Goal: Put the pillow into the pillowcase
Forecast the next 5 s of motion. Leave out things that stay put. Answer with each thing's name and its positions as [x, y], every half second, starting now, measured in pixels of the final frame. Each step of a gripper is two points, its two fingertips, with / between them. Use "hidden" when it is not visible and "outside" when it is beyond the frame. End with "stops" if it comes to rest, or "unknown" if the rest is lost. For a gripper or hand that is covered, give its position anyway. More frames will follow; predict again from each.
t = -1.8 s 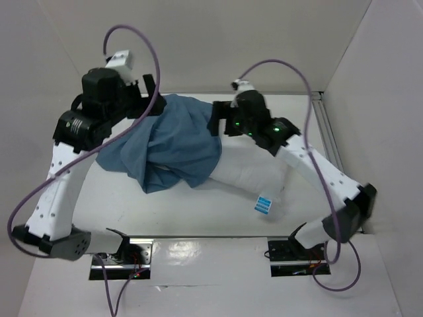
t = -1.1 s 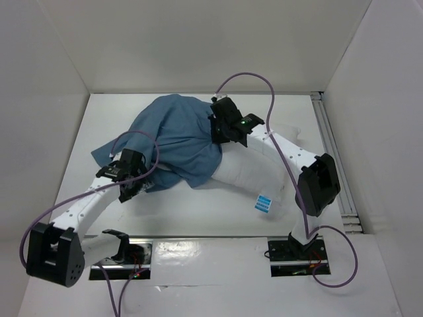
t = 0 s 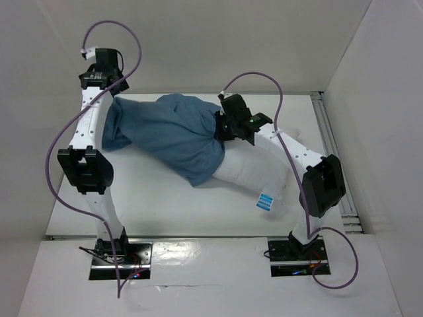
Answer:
white pillow: [225, 148] [223, 149] [223, 149] [220, 145] [216, 141] [208, 135] [193, 152] [181, 180] [184, 184] [185, 191] [189, 183]
blue pillowcase: [170, 133] [173, 137] [171, 136] [169, 132] [169, 127] [167, 125] [161, 161] [146, 186] [144, 187] [146, 193] [149, 185]
robot's left gripper: [99, 96]/[117, 87] [161, 106]/[171, 104] [181, 190]/[199, 194] [188, 186]/[205, 190] [193, 176]/[193, 176] [226, 143]/[226, 143] [232, 147]/[232, 147] [230, 157]/[246, 161] [192, 112]/[205, 113] [166, 145]/[183, 143] [199, 129]/[199, 129]
robot's right gripper: [216, 137]/[218, 136] [245, 116]/[268, 121] [287, 160]/[305, 175] [279, 170]/[296, 186] [268, 174]/[278, 185] [245, 150]/[245, 150] [239, 146]/[239, 146] [242, 159]/[258, 167] [256, 139]/[277, 146] [237, 154]/[256, 159] [239, 149]/[239, 149]

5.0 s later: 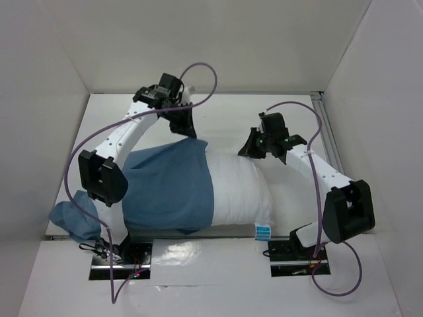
white pillow: [188, 188] [193, 136] [188, 149] [188, 149] [190, 145] [190, 145] [189, 143] [200, 135] [220, 132] [230, 134] [237, 135]
blue pillowcase: [149, 190] [155, 133] [149, 138] [150, 136] [151, 134] [151, 134] [151, 132] [168, 126] [205, 105] [213, 104] [215, 106]
robot's left gripper: [196, 137]/[196, 137] [211, 102]/[211, 102] [213, 136]/[221, 137] [207, 106]/[225, 109] [203, 114]/[220, 120] [208, 117]/[209, 118] [215, 111]/[215, 111] [237, 109]/[237, 109] [245, 127]/[253, 128] [209, 125]/[210, 126] [185, 172]/[203, 176]
robot's right gripper: [239, 153]/[239, 153] [231, 119]/[231, 119] [234, 149]/[238, 149] [239, 147]/[259, 150] [245, 147]/[266, 151] [265, 149]/[283, 158] [242, 153]/[242, 153] [239, 128]/[239, 128] [245, 160]/[245, 160] [268, 144]/[284, 155] [270, 140]/[287, 150]

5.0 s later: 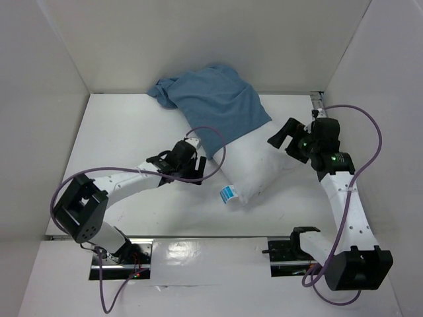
white pillow: [237, 135] [237, 135] [237, 135] [236, 136] [229, 123] [202, 136] [194, 162] [197, 141] [185, 131] stops
blue pillowcase: [215, 106] [215, 106] [215, 105] [215, 106] [200, 102] [167, 136] [159, 168] [161, 128] [150, 113] [148, 109] [147, 108]
robot's left gripper: [184, 173]/[202, 178] [199, 158]/[214, 163] [202, 148]/[202, 148] [202, 146]/[202, 146] [220, 139]/[220, 139] [244, 130]/[244, 130] [232, 131]/[232, 131] [219, 96]/[227, 95] [195, 87]/[213, 90] [171, 112]/[190, 119] [157, 116]/[172, 119]
robot's right gripper: [270, 140]/[287, 150] [269, 141]/[286, 152] [269, 142]/[287, 152] [248, 170]/[266, 176] [243, 150]/[243, 150] [247, 126]/[247, 126] [262, 147]/[262, 147] [251, 141]/[261, 149] [292, 114]/[304, 129] [256, 138]/[270, 149] [255, 140]/[270, 150]

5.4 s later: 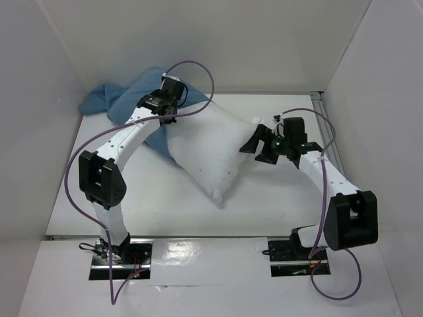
white pillow: [182, 131] [175, 111] [185, 95] [195, 127] [199, 142] [200, 146] [199, 154] [195, 164] [193, 168] [192, 166] [198, 148]
blue pillowcase: [147, 108] [147, 97] [160, 73] [160, 116] [162, 134] [163, 149] [161, 164] [159, 161] [159, 160] [159, 159] [170, 143]
robot's left gripper: [163, 118]/[163, 118] [205, 100]/[205, 100] [237, 117]/[237, 117] [233, 150]/[233, 150] [246, 138]/[246, 138] [243, 149]/[243, 149] [239, 155]/[244, 156] [235, 117]/[238, 119] [216, 123]/[230, 127] [233, 126]/[233, 126] [257, 110]/[257, 110]
robot's right gripper: [240, 150]/[255, 158] [217, 133]/[217, 133] [231, 136]/[231, 136] [241, 147]/[241, 147] [244, 138]/[244, 139] [240, 150]/[240, 150] [243, 158]/[243, 158] [248, 164]/[266, 168] [262, 148]/[282, 159] [258, 156]/[260, 158] [248, 126]/[248, 126]

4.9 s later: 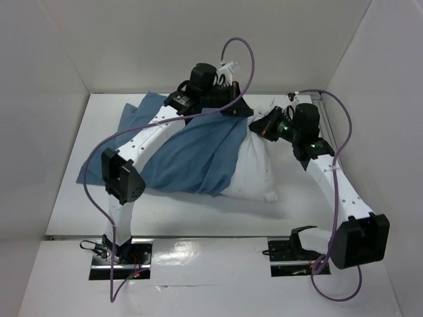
white pillow: [198, 151] [196, 134] [182, 142] [184, 137] [184, 137] [182, 137] [182, 131] [186, 132] [177, 159] [187, 164] [180, 160]
blue pillowcase: [170, 147] [170, 127] [150, 135] [156, 129] [156, 128] [156, 128] [159, 127] [159, 138] [155, 162] [164, 155] [158, 146]
robot's left gripper: [254, 114]/[254, 114] [264, 121]/[264, 121] [252, 110]/[267, 115] [191, 159]/[202, 162] [175, 186]/[195, 188] [181, 177]/[181, 177] [200, 163]/[200, 163] [253, 124]/[253, 124] [253, 133]/[253, 133] [254, 122]/[254, 122] [238, 110]/[247, 111]
robot's right gripper: [247, 126]/[247, 126] [242, 143]/[242, 143] [253, 120]/[260, 126] [256, 142]/[268, 151] [255, 154]/[269, 163] [242, 163]/[255, 170] [220, 151]/[220, 151] [232, 112]/[232, 112] [232, 142]/[232, 142] [252, 167]/[252, 167] [253, 136]/[266, 147]

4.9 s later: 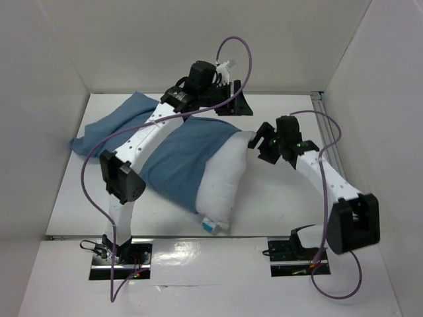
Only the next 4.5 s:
white pillow: [182, 160] [177, 157] [177, 157] [178, 152] [179, 124] [172, 141] [174, 146] [177, 151] stops
blue pillowcase: [159, 147] [155, 141] [155, 142] [155, 140] [163, 127] [162, 143] [164, 148] [167, 151] stops
robot's left gripper: [242, 114]/[253, 114] [214, 132]/[234, 138] [196, 151]/[213, 157] [201, 152]/[201, 152] [241, 109]/[241, 109] [256, 143]/[256, 143] [253, 138]/[264, 139] [230, 115]/[230, 115] [226, 106]/[241, 108] [231, 114]/[244, 117]
robot's right gripper: [246, 145]/[259, 156] [266, 140]/[279, 151] [248, 159]/[261, 167] [212, 185]/[222, 186] [227, 109]/[227, 109] [214, 144]/[214, 144] [216, 147]/[221, 150] [257, 153]/[262, 155] [251, 152]/[261, 159] [252, 130]/[258, 139]

